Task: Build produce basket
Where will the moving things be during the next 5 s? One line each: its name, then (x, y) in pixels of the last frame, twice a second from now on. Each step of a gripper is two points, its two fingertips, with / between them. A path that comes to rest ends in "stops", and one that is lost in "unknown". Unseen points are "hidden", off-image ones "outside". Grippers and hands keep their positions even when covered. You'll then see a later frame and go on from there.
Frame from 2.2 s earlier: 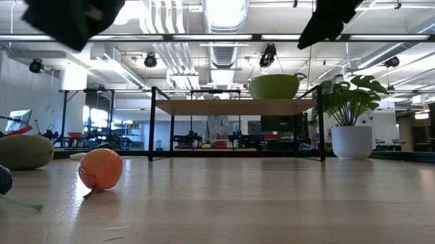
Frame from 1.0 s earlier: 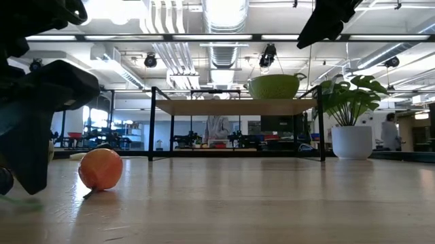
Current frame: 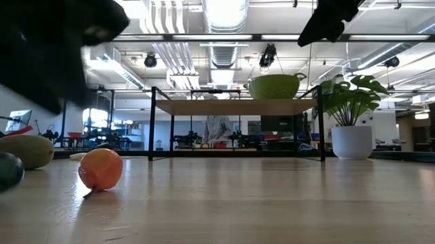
dark cherry with green stem: (5, 172) (1, 178) (1, 178) (1, 179) (2, 179) (3, 179) (2, 179) (2, 179) (1, 179) (1, 179) (66, 148)
robot's left gripper: (89, 104)/(66, 108) (55, 89)/(45, 89) (47, 122)/(13, 121) outside outside outside (19, 155)/outside (38, 165)/outside (25, 178)/outside (15, 181)/outside (84, 148)/(54, 161)
robot's right gripper: (301, 41)/(300, 45) (306, 32)/(305, 37) (305, 29)/(302, 37) stops

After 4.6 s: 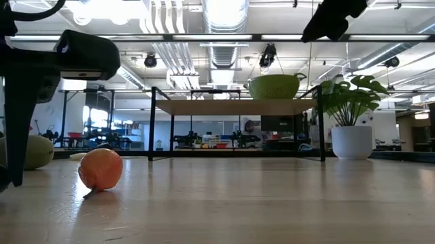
dark cherry with green stem: (1, 179) (82, 140) (164, 101) (234, 66) (260, 44) (266, 39) (266, 39) (267, 43) (272, 58) (290, 66) (288, 60)
robot's left gripper: (18, 180)/outside (104, 135)/(82, 148) (190, 45)/(195, 53) (236, 66)/(244, 69) (258, 41)/(265, 43) (264, 36)/(271, 38) (264, 35)/(271, 37) (265, 35)/(271, 37) (265, 39)/(272, 42) (261, 40)/(277, 45) (259, 48)/(275, 52)
robot's right gripper: (305, 35)/(303, 40) (307, 25)/(302, 36) outside/(288, 12) (287, 15)/(284, 25) (283, 21)/(281, 32) (282, 15)/(280, 26) (266, 17)/(266, 25) (261, 22)/(261, 22) (264, 31)/(264, 31) (282, 51)/(282, 51) (274, 40)/(274, 40)

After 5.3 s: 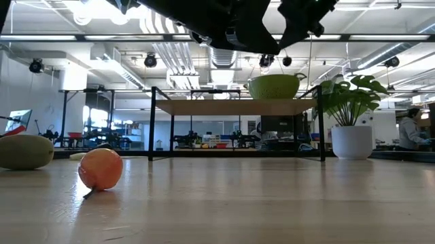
dark cherry with green stem: (287, 61) (286, 74) hidden hidden hidden hidden hidden hidden hidden hidden hidden
orange-red pear with stem: (101, 169) (101, 169) (101, 169) (101, 169) (101, 169) (101, 169) (101, 169) (91, 170) (106, 157) (197, 103) (263, 46)
robot's left gripper: (259, 49)/(275, 52) (258, 49)/(275, 52) (258, 49)/(274, 52) (246, 49)/(254, 59) (165, 77)/(126, 65) (135, 101)/(75, 106) (132, 157)/(69, 176) (126, 173)/(72, 190) (128, 164)/(96, 174) (216, 97)/(206, 111) (269, 43)/(269, 56)
robot's right gripper: (278, 48)/(278, 48) (279, 62)/(279, 62) (277, 64)/(278, 64) (273, 39)/(275, 44) (290, 19)/(286, 26) (290, 17)/(287, 26) (290, 17)/(286, 26) (290, 17)/(286, 26) (298, 30)/(293, 39) outside/(303, 15) (310, 12)/(299, 30)

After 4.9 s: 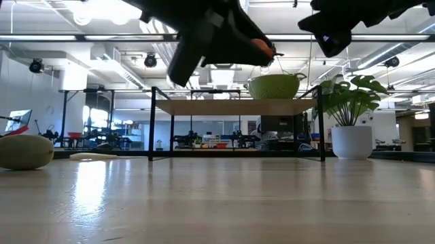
orange-red pear with stem: (260, 49) (271, 31) (277, 22) (276, 24) (281, 30) (282, 34) (280, 46) (279, 66) hidden hidden hidden
robot's left gripper: (266, 48)/(265, 60) (281, 23)/(280, 36) (283, 18)/(282, 32) (282, 20)/(281, 33) (284, 10)/(285, 32) (269, 5)/(276, 28) (253, 20)/(263, 36) (208, 26)/(216, 31) (184, 31)/(190, 32) (150, 55)/(147, 59) (81, 97)/(67, 98)
robot's right gripper: (312, 7)/(300, 24) (299, 21)/(293, 37) (290, 31)/(289, 41) (288, 37)/(288, 37) (291, 34)/(291, 34) (293, 36)/(293, 36) (289, 46)/(289, 46) (286, 70)/(287, 70) (285, 78)/(285, 78) (284, 62)/(287, 62) (282, 38)/(286, 40)

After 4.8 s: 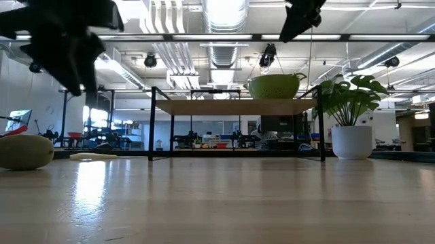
yellow-green mango: (24, 152) (24, 152) (24, 152) (26, 151) (48, 134) (124, 73) (193, 33) (248, 1) hidden hidden hidden
robot's left gripper: (95, 88)/(81, 90) (59, 103)/(47, 102) (26, 128)/(4, 133) (30, 158)/(4, 165) (46, 156)/(31, 155) (147, 81)/(132, 57) (214, 9)/outside outside outside outside outside
robot's right gripper: (280, 43)/(284, 44) (281, 38)/(286, 40) (281, 38)/(286, 40) (281, 38)/(286, 41) (271, 23)/(272, 33) outside/(274, 9) outside outside outside outside outside

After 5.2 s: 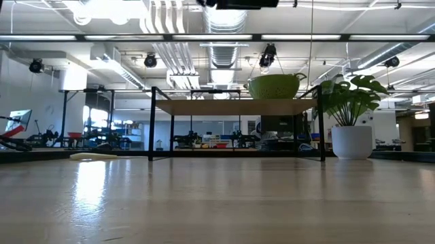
yellow-green mango: hidden hidden (276, 32) (270, 56) (269, 70) stops
robot's left gripper: (259, 4)/(274, 3) (238, 26)/(254, 20) (237, 21)/(254, 13) (233, 20)/(249, 12) (233, 21)/(249, 11) (232, 21)/(249, 10) (232, 23)/(248, 14) (231, 29)/(246, 22) (230, 32)/(246, 25) stops
robot's right gripper: outside outside/(275, 4) (266, 23)/(270, 29) (259, 51)/(265, 55) (257, 65)/(264, 68) (256, 64)/(265, 68) (262, 25)/(268, 32) (285, 8)/(285, 8) (318, 17)/(318, 18) (337, 44)/(337, 44) (346, 59)/(346, 59)

